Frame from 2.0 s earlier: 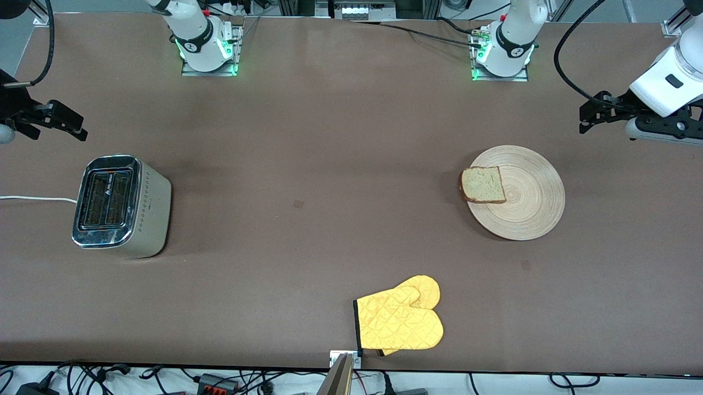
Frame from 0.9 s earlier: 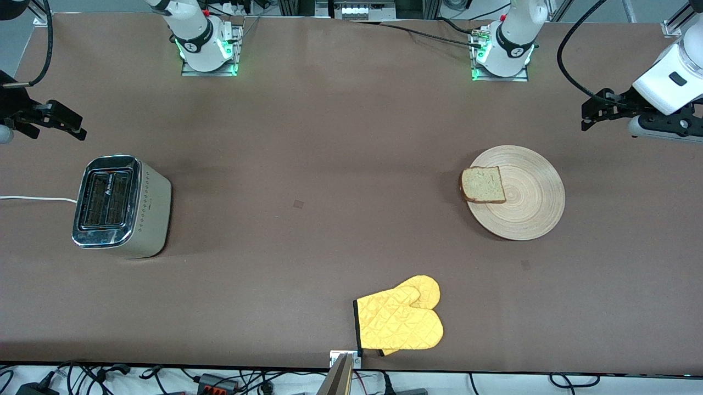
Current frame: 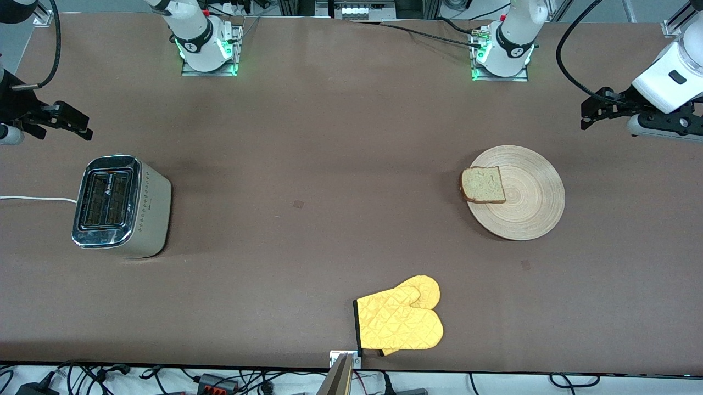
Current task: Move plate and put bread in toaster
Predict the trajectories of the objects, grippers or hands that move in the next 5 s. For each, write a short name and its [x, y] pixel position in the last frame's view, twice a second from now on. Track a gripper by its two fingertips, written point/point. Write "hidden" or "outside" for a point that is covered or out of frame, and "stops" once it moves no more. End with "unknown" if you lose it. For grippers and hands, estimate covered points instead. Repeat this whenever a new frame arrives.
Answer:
round wooden plate: [514, 192] [514, 192] [514, 192] [514, 192] [514, 192] [514, 192] [514, 192] [514, 192] [514, 191] [512, 188] [484, 187]
slice of bread: [483, 184] [483, 184] [483, 184] [483, 184] [483, 184] [483, 184] [483, 184] [483, 184] [483, 183] [479, 176] [453, 174]
robot's left gripper: [584, 126]/[630, 132] [589, 122]/[631, 127] [591, 139]/[612, 142] [580, 168]/[586, 173] [577, 180]/[581, 185] [562, 189]/[565, 196] [554, 192]/[555, 194] [550, 190]/[551, 193] [549, 191]/[550, 192] [548, 188]/[548, 188] [523, 190]/[523, 191]
robot's right gripper: [46, 136]/[89, 137] [46, 136]/[89, 137] [47, 136]/[90, 137] [55, 139]/[97, 139] [56, 140]/[98, 140] [57, 140]/[98, 140] [57, 141]/[99, 141] [60, 142]/[102, 142] [117, 159]/[156, 159] [155, 171]/[192, 170] [187, 179]/[222, 177]

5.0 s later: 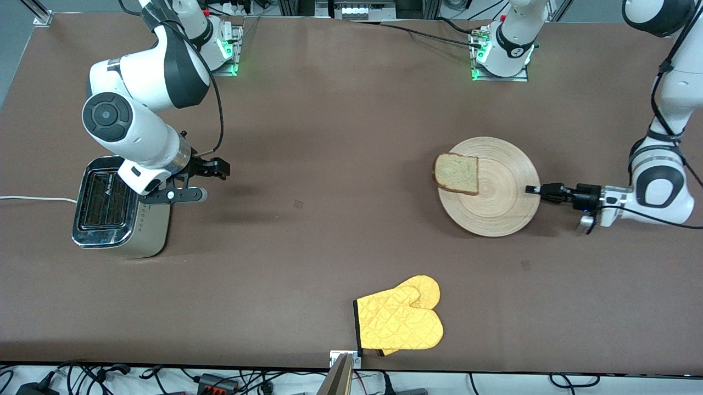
round wooden plate: [489, 187] [438, 195] [387, 201] [355, 201] stops
slice of bread: [457, 173] [406, 181] [355, 190] [324, 191] [321, 190] [321, 190] [321, 190] [321, 190] [321, 190] [322, 190] [279, 191]
robot's left gripper: [527, 189]/[527, 190] [476, 199]/[476, 200] [419, 202]/[420, 203] [393, 198]/[394, 198] [389, 196]/[396, 200] [418, 196]/[426, 204] [481, 183]/[490, 199] [512, 179]/[532, 194] [521, 152]/[557, 162] [582, 142]/[627, 145] [587, 146]/[631, 146]
robot's right gripper: [186, 179]/[221, 177] [188, 180]/[223, 179] [204, 178]/[235, 178] [225, 177]/[253, 180] [245, 177]/[268, 182] [262, 180]/[283, 184] [277, 186]/[298, 189] [287, 188]/[306, 192] [293, 190]/[305, 192] [299, 191]/[302, 192] [285, 189]/[287, 189]

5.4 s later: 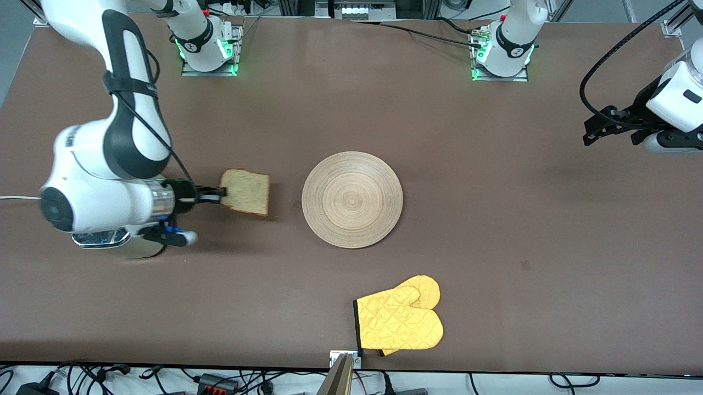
slice of bread: [245, 192] [166, 187] [108, 190] [95, 191] [90, 189] [91, 190] [96, 192] [101, 194] [109, 195] [115, 195] [118, 195]
robot's left gripper: [586, 141]/[630, 141] [586, 140]/[630, 140] [587, 131]/[631, 131] [589, 126]/[635, 130] [591, 132]/[637, 137] stops
robot's right gripper: [222, 190]/[225, 191] [141, 182]/[144, 182] [77, 185]/[81, 185] [69, 184]/[73, 184] [62, 183]/[66, 184] [67, 181]/[70, 181] [69, 186]/[73, 186] [78, 190]/[82, 191] [78, 191]/[86, 192] [67, 190]/[105, 195] [48, 189]/[92, 195]

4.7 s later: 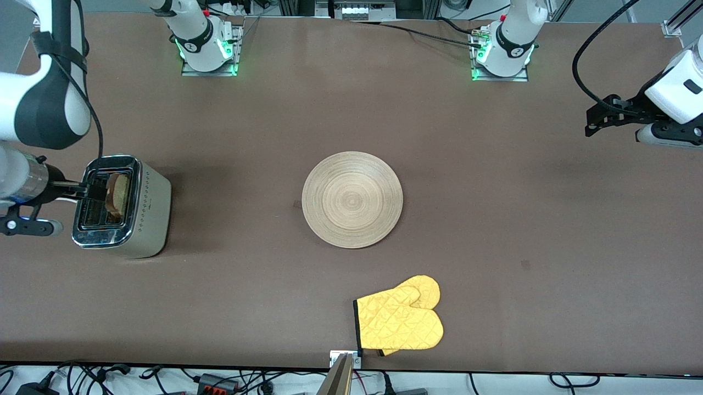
robot's right gripper: [56, 190]/[100, 196] [49, 185]/[93, 191] [55, 180]/[97, 184] [38, 185]/[79, 190] [27, 177]/[69, 181] [43, 146]/[85, 148] [52, 140]/[93, 141] stops

